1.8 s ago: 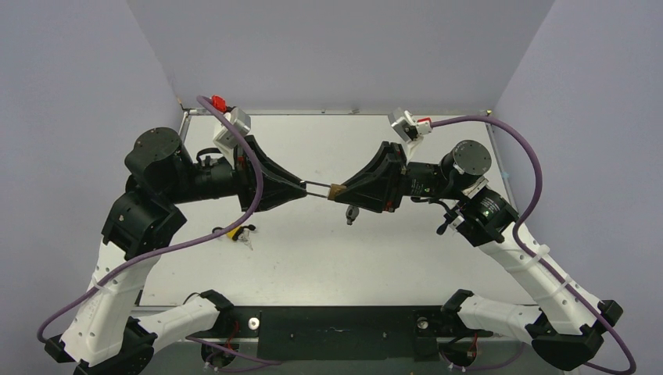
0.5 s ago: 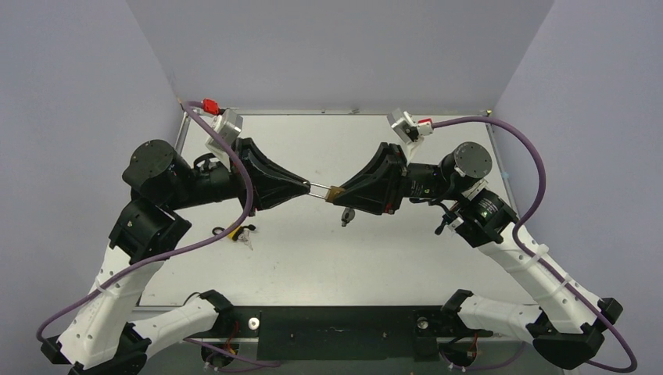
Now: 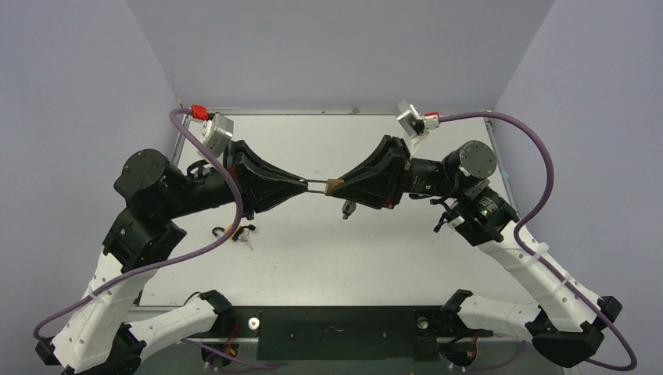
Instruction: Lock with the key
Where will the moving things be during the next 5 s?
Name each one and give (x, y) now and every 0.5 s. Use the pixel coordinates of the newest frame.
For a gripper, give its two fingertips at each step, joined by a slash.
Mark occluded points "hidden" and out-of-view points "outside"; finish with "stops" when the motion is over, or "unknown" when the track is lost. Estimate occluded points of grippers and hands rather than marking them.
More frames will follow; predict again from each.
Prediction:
brass padlock: (324, 186) (325, 182) (331, 178) (340, 172) (358, 172) (370, 174) (368, 169) (366, 165) (363, 164) (346, 151) (353, 183)
key with grey figurine keychain: (349, 205) (350, 204) (352, 197) (357, 190) (369, 190) (382, 192) (383, 196) (381, 190) (377, 186) (390, 180) (381, 183)
left gripper: (309, 182)/(308, 190) (310, 176)/(310, 184) (318, 173)/(318, 180) (329, 167)/(328, 173) (349, 166)/(348, 172) (363, 167)/(361, 172) (360, 161)/(358, 166) (357, 157)/(355, 162) (353, 155)/(351, 160) (338, 144)/(336, 148) (347, 176)/(344, 180)
right gripper: (335, 182)/(331, 195) (335, 178)/(331, 190) (344, 164)/(340, 184) (375, 149)/(365, 166) (390, 152)/(390, 169) (393, 164)/(402, 182) (380, 175)/(380, 183) (378, 173)/(375, 179) (377, 174)/(373, 178) (389, 172)/(387, 176) (381, 178)/(379, 182)

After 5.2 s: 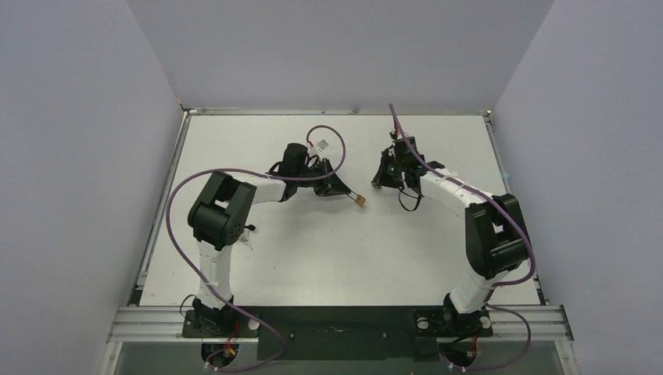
yellow padlock: (231, 231) (231, 231) (231, 231) (231, 231) (231, 231) (231, 231) (241, 234) (277, 241) (312, 246) stops
silver keys on ring: (247, 239) (247, 239) (247, 239) (247, 239) (247, 239) (247, 239) (255, 243) (289, 253) (324, 259) (330, 258) (330, 258)
left gripper: (351, 191)/(348, 195) (348, 195)/(343, 200) (322, 181)/(313, 188) (265, 159)/(258, 168) (229, 166)/(225, 178) (230, 167)/(226, 180) (233, 170)/(228, 182) (243, 181)/(235, 192) (259, 198)/(247, 207) (272, 211)/(257, 221) (275, 213)/(260, 221)
right gripper: (376, 180)/(374, 185) (368, 190)/(371, 195) (345, 180)/(353, 195) (300, 162)/(300, 196) (251, 194)/(256, 225) (241, 208)/(246, 232) (256, 229)/(260, 235) (293, 240)/(297, 245) (324, 240)/(331, 252) (311, 228)/(327, 256) (306, 232)/(324, 258)

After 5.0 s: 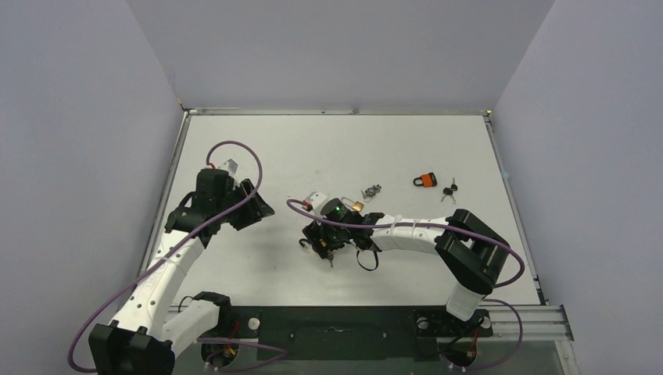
yellow padlock: (316, 246) (316, 246) (319, 233) (324, 213) (331, 210) (333, 210) (332, 196) (327, 167) (328, 157) stops
silver keys on ring: (330, 258) (331, 257) (331, 257) hidden hidden hidden hidden (345, 185) (349, 171) hidden hidden
left gripper: (275, 212)/(260, 221) (279, 219)/(266, 227) (295, 215)/(282, 224) (314, 206)/(305, 214) (324, 204)/(317, 210) (325, 204)/(320, 210) (327, 188)/(324, 193) (316, 159)/(314, 166) (316, 152)/(314, 158) stops
right gripper: (306, 232)/(324, 258) (310, 237)/(324, 258) (316, 226)/(325, 244) (325, 205)/(326, 221) (332, 201)/(332, 218) (335, 201)/(333, 217) (345, 190)/(327, 214) (362, 150)/(339, 179) (338, 148)/(322, 172) (334, 150)/(319, 172) (338, 156)/(321, 171)

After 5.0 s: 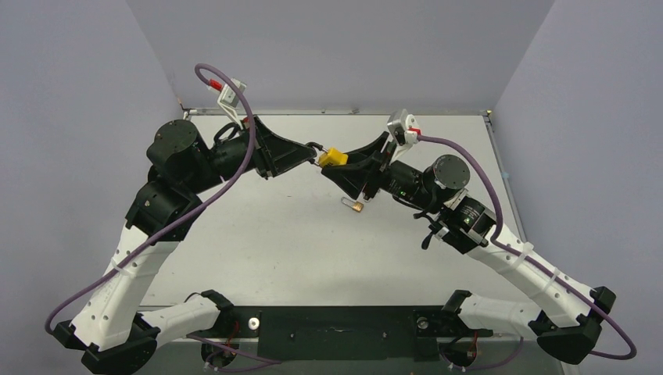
yellow padlock: (328, 156) (333, 175) (334, 197) (333, 202) (330, 204) (331, 205) (332, 204) (332, 198) (332, 192) (331, 188) (329, 187)
left gripper: (317, 150)/(315, 156) (316, 169)/(316, 177) (314, 184)/(316, 195) (313, 191)/(315, 203) (314, 196)/(314, 205) (315, 198)/(315, 207) (317, 196)/(316, 206) (318, 189)/(318, 198) (319, 183)/(318, 192) stops
right gripper: (338, 156)/(321, 171) (344, 174)/(327, 191) (346, 191)/(331, 213) (345, 195)/(331, 217) (344, 197)/(329, 220) (343, 198)/(329, 221) (343, 196)/(330, 220) (344, 192)/(330, 214) (344, 186)/(329, 207) (343, 181)/(327, 201) (341, 180)/(325, 200)

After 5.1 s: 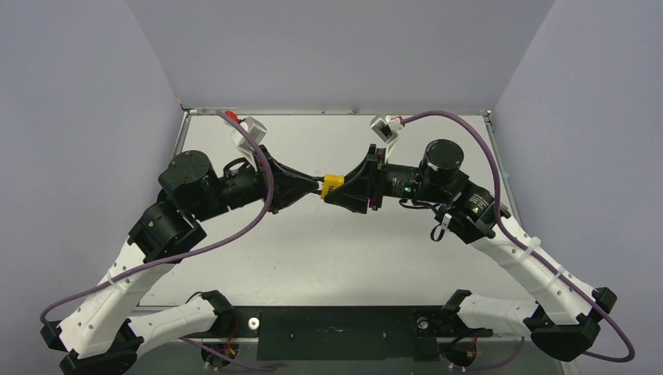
yellow padlock: (328, 186) (329, 185) (326, 183) (326, 181) (326, 178) (326, 176) (323, 174) (317, 171) (308, 173) (293, 193) (267, 213)
silver keys on ring: hidden hidden (340, 191) (343, 191) (345, 190) (342, 189) (340, 187) (341, 185) (346, 186) (337, 188) (296, 207)
left gripper: (319, 180)/(318, 189) (322, 179)/(321, 187) (320, 175)/(317, 182) (319, 172)/(316, 180) (319, 169)/(316, 177) (319, 167)/(316, 175) (316, 165)/(313, 173) (309, 162)/(306, 170) (301, 165)/(298, 172) (289, 187)/(286, 193) (262, 210)/(259, 215)
right gripper: (341, 179)/(324, 200) (340, 178)/(322, 200) (349, 160)/(338, 179) (352, 161)/(350, 178) (350, 170)/(351, 184) (343, 179)/(341, 189) (340, 180)/(338, 187) (343, 181)/(341, 187) (349, 182)/(349, 187) (338, 185)/(339, 189) (296, 203)/(298, 208)

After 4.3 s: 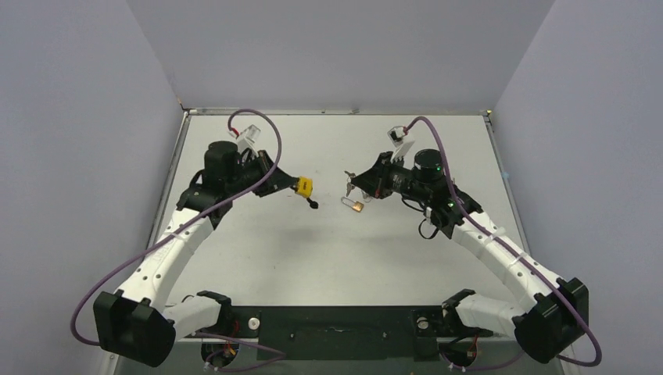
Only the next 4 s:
yellow padlock: (301, 186) (275, 207) (249, 227) (241, 234) stops
silver keys on ring: (350, 182) (309, 201) (268, 219) (258, 226) stops
left gripper: (297, 180)/(294, 185) (270, 202)/(268, 208) (243, 225)/(241, 230) (234, 234)/(228, 245) (231, 222)/(220, 240) (247, 196)/(233, 211) (292, 177)/(280, 188) (330, 180)/(320, 193) (328, 180)/(319, 195)
right gripper: (352, 179)/(352, 183) (310, 197)/(311, 202) (267, 215)/(270, 220) (257, 220)/(261, 225) (256, 217)/(261, 227) (257, 197)/(261, 230) (313, 159)/(309, 190) (359, 164)/(368, 189) (367, 168)/(373, 193)

